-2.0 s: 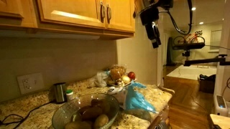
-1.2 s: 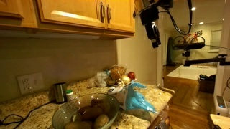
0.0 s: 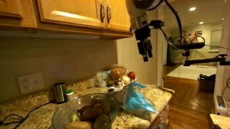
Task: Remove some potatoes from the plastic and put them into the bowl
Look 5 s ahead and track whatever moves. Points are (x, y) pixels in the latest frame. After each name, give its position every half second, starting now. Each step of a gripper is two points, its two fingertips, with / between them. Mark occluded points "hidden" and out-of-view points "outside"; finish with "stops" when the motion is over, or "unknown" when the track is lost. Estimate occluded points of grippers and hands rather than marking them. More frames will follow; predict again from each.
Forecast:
gripper: (151, 57)/(147, 61) (151, 61)/(147, 65) (151, 63)/(147, 67) (149, 71)/(146, 76) (147, 78)/(144, 84) (147, 79)/(144, 85) (146, 84)/(143, 90) (140, 86)/(137, 93) (135, 93)/(133, 101) (130, 96)/(128, 104) (128, 95)/(125, 103)

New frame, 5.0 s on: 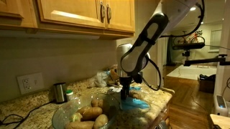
clear and blue plastic bag: (133, 99) (131, 99) (129, 97) (128, 97) (130, 97) (131, 98) (133, 98) (134, 98) stops
gripper: (128, 95)/(125, 103) (124, 95)/(122, 103) (120, 93)/(117, 100) (120, 94)/(117, 101) (120, 96)/(117, 101) (121, 96)/(119, 101) (127, 97)/(126, 102) (131, 97)/(129, 102) (126, 89)/(124, 95) (128, 90)/(126, 96) (131, 91)/(129, 97)

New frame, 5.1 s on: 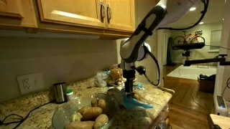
clear and blue plastic bag: (135, 98) (135, 98) (134, 99) (133, 99) (133, 99) (134, 98) (136, 96) (139, 95) (141, 94) (141, 93) (140, 92)
long brown potato: hidden hidden hidden (126, 97) (126, 96) (126, 96) (128, 92) (133, 89) (137, 87) (137, 86) (135, 83)
gripper: (131, 92)/(129, 97) (133, 93)/(131, 99) (129, 95)/(127, 101) (128, 97)/(125, 103) (127, 98)/(125, 102) (128, 99)/(127, 103) (131, 96)/(130, 100) (136, 91)/(135, 95) (145, 90)/(145, 94) (146, 88)/(147, 92) (139, 82)/(140, 87)

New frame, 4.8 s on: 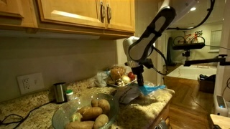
clear and blue plastic bag: (141, 92) (139, 91) (137, 91) (134, 94) (131, 97) stops
long brown potato: (138, 85) (130, 81) (124, 80) (118, 81) (111, 83) (107, 87) (100, 95) stops
small brown potato: hidden (135, 95) (134, 96) (132, 98) (130, 100) (128, 102) (125, 102) stops
gripper: (143, 85)/(143, 90) (135, 79)/(135, 84) (129, 78)/(129, 83) (121, 79)/(121, 84) (115, 79)/(116, 85) (109, 84)/(113, 90) (101, 91)/(106, 95) (98, 91)/(105, 95) (95, 90)/(105, 95) (97, 89)/(106, 95) (100, 78)/(108, 82)

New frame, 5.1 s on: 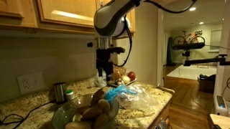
clear and blue plastic bag: (129, 97) (129, 97) (129, 97) (129, 97) (129, 97) (129, 98) (129, 98) (130, 99) (131, 100) (131, 100) (132, 101)
long brown potato: (99, 96) (99, 96) (99, 96) (99, 96) (98, 96) (95, 99) (91, 102) stops
gripper: (101, 76)/(108, 81) (107, 73)/(113, 76) (109, 74)/(115, 78) (112, 78)/(117, 81) (111, 86)/(113, 88) (108, 92)/(108, 92) (102, 96)/(102, 96) (99, 97)/(102, 98) (100, 88)/(106, 91) (105, 83)/(113, 85) (114, 86)/(122, 88)

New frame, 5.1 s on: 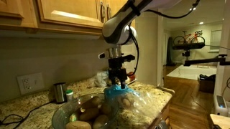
gripper: (115, 87)/(123, 89) (116, 89)/(122, 90) (119, 89)/(121, 90) (123, 88)/(124, 88) (131, 82)/(131, 82) (133, 78)/(133, 79) (132, 78)/(134, 78) (127, 77)/(134, 78) (125, 77)/(134, 78) (123, 82)/(133, 83) (121, 86)/(132, 87)

